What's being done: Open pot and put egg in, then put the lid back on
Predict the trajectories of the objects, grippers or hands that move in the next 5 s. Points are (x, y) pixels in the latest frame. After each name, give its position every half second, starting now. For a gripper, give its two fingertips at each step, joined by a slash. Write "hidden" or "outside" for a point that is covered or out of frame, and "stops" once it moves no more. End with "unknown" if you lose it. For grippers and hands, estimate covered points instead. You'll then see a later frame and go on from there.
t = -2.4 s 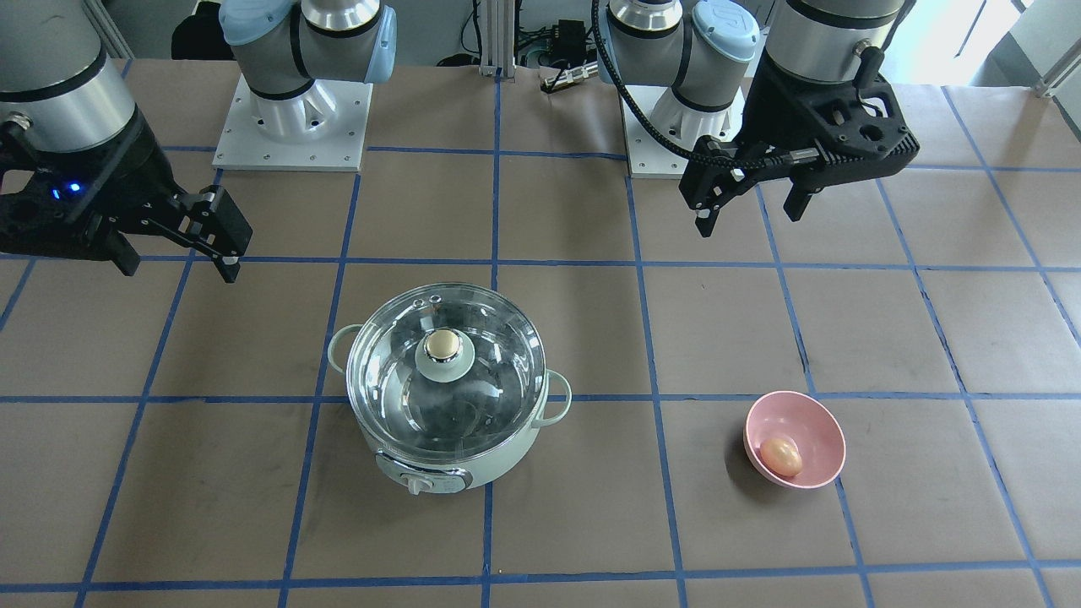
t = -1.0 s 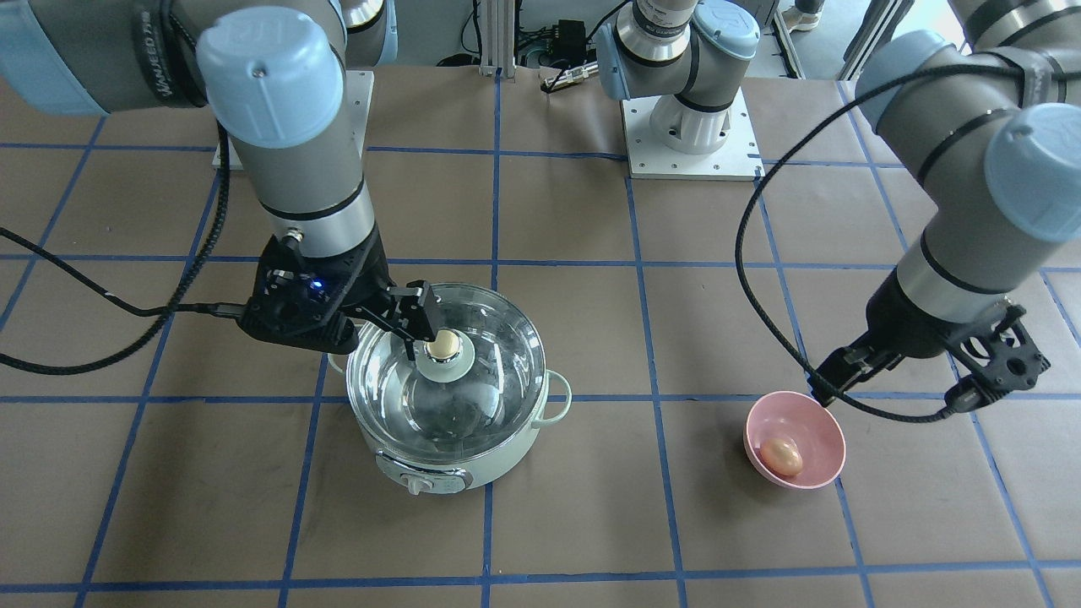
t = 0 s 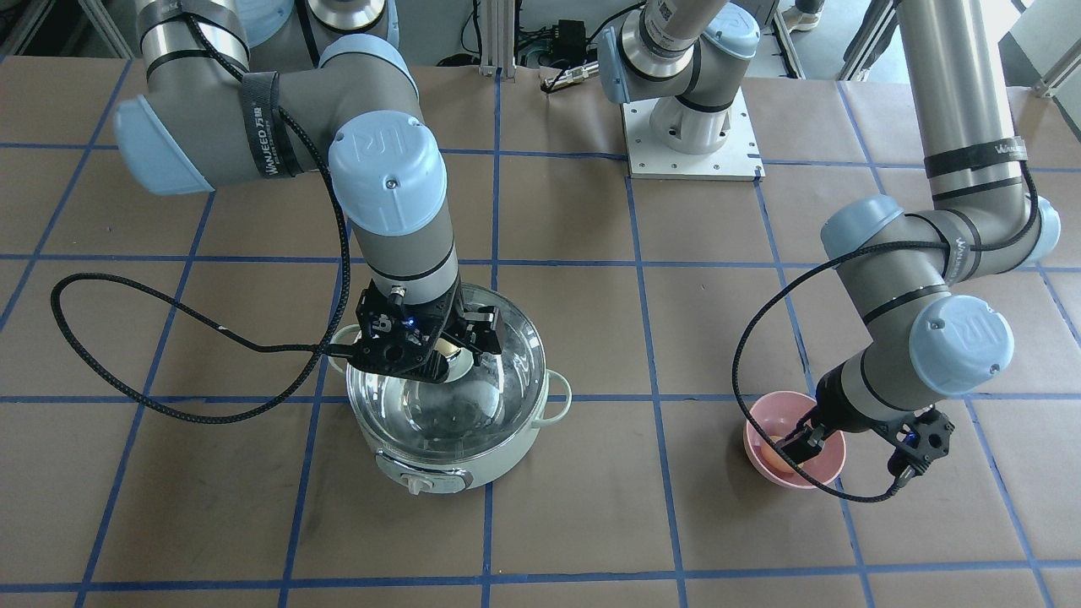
glass pot lid with knob: (446, 368) (446, 368) (446, 367) (409, 373) (326, 384) (216, 385) (171, 375) (152, 367) (142, 364) (135, 363) (128, 361)
brown egg: (780, 456) (778, 453) (776, 451) (775, 449) (776, 448) (781, 444) (783, 439) (793, 416) (762, 383) (654, 366) (520, 355)
robot's left gripper: (820, 403)/(785, 449) (818, 424)/(785, 467) (812, 424)/(779, 467) (806, 424)/(773, 467) (802, 426)/(770, 467) (794, 433)/(770, 464) (790, 440)/(773, 462) (799, 421)/(781, 444) (784, 371)/(760, 392) (647, 349)/(609, 357) (542, 350)/(503, 349)
robot's right gripper: (479, 359)/(407, 349) (473, 359)/(414, 350) (467, 357)/(429, 353) (449, 351)/(408, 352) (348, 362)/(302, 367) (231, 367)/(183, 376) (182, 349)/(133, 363) (171, 341)/(122, 356) (157, 342)/(108, 358) (154, 339)/(107, 355) (144, 339)/(96, 356)

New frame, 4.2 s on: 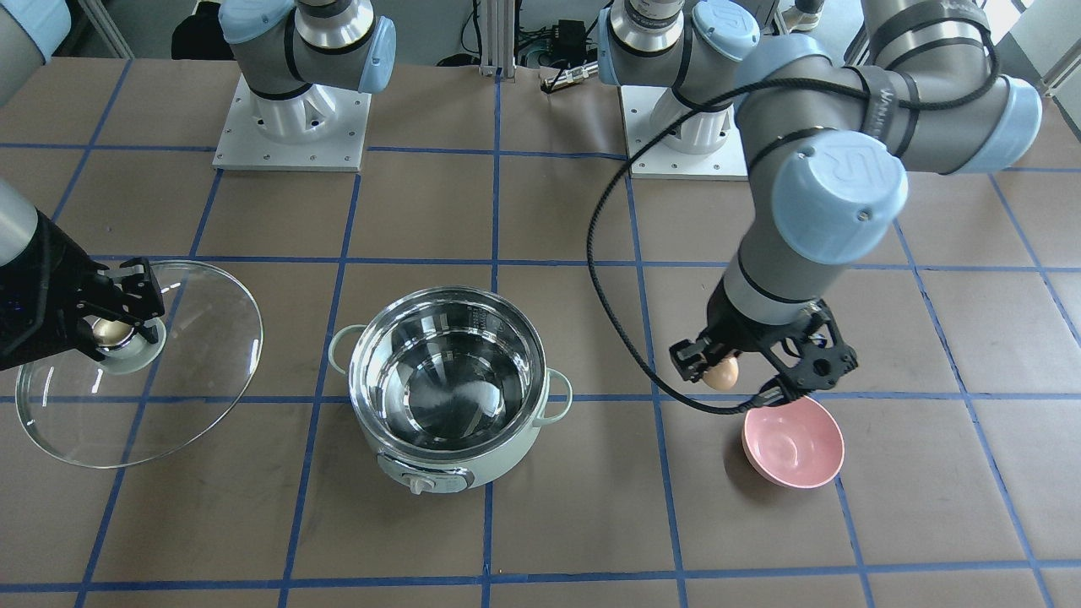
glass pot lid with knob: (138, 363) (132, 362) (127, 361) (123, 361) (122, 361) (122, 361) (124, 361) (125, 361) (159, 361) (208, 361) (305, 361)
brown egg: (721, 372) (587, 360) (496, 363) (448, 380) hidden hidden hidden (449, 388) stops
robot's left gripper: (725, 358)/(693, 375) (584, 348)/(544, 349) (513, 354)/(476, 352) (470, 379)/(434, 377) (471, 389)/(437, 388) (470, 386)/(437, 384) (476, 378)/(438, 377) (478, 363)/(427, 361) (530, 322)/(459, 318) (726, 267)/(640, 267) (805, 230)/(720, 231)
robot's right gripper: (155, 340)/(107, 356) (148, 339)/(100, 355) (140, 340)/(92, 357) (139, 340)/(92, 357) (139, 339)/(91, 356) (138, 339)/(90, 356) (138, 339)/(90, 356) (141, 339)/(94, 356) (143, 339)/(96, 355) (237, 338)/(190, 351) (363, 327)/(318, 334)

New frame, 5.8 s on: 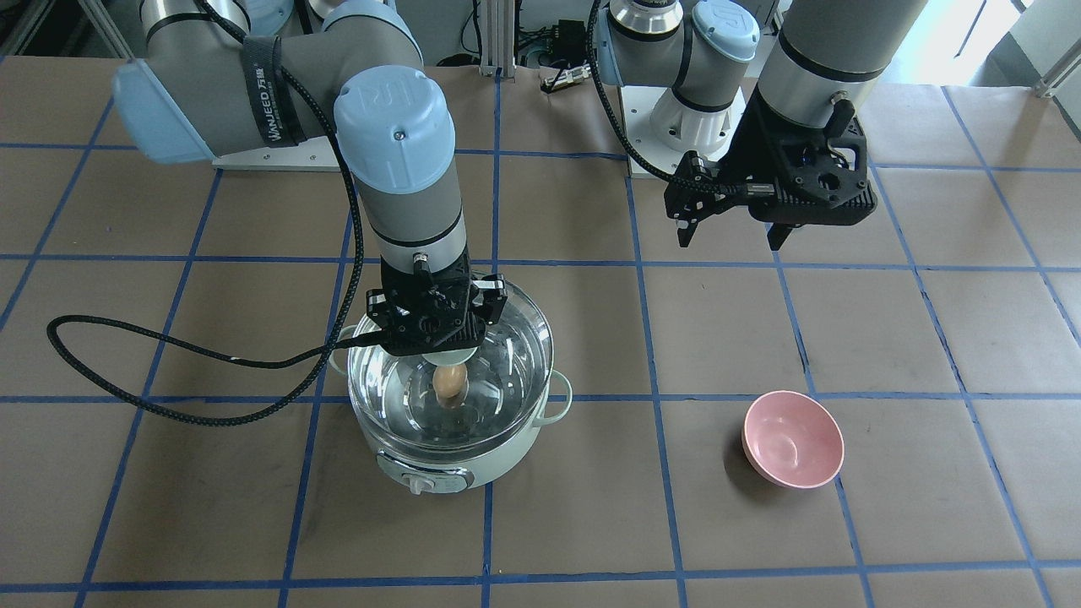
robot's right gripper: (471, 339)/(431, 344) (474, 343)/(436, 348) (473, 345)/(434, 350) (472, 349)/(434, 356) (469, 352)/(431, 359) (467, 353)/(429, 361) (468, 355)/(429, 363) (479, 345)/(408, 359) (383, 298)/(295, 302) (275, 265)/(182, 261) (258, 267)/(165, 264)

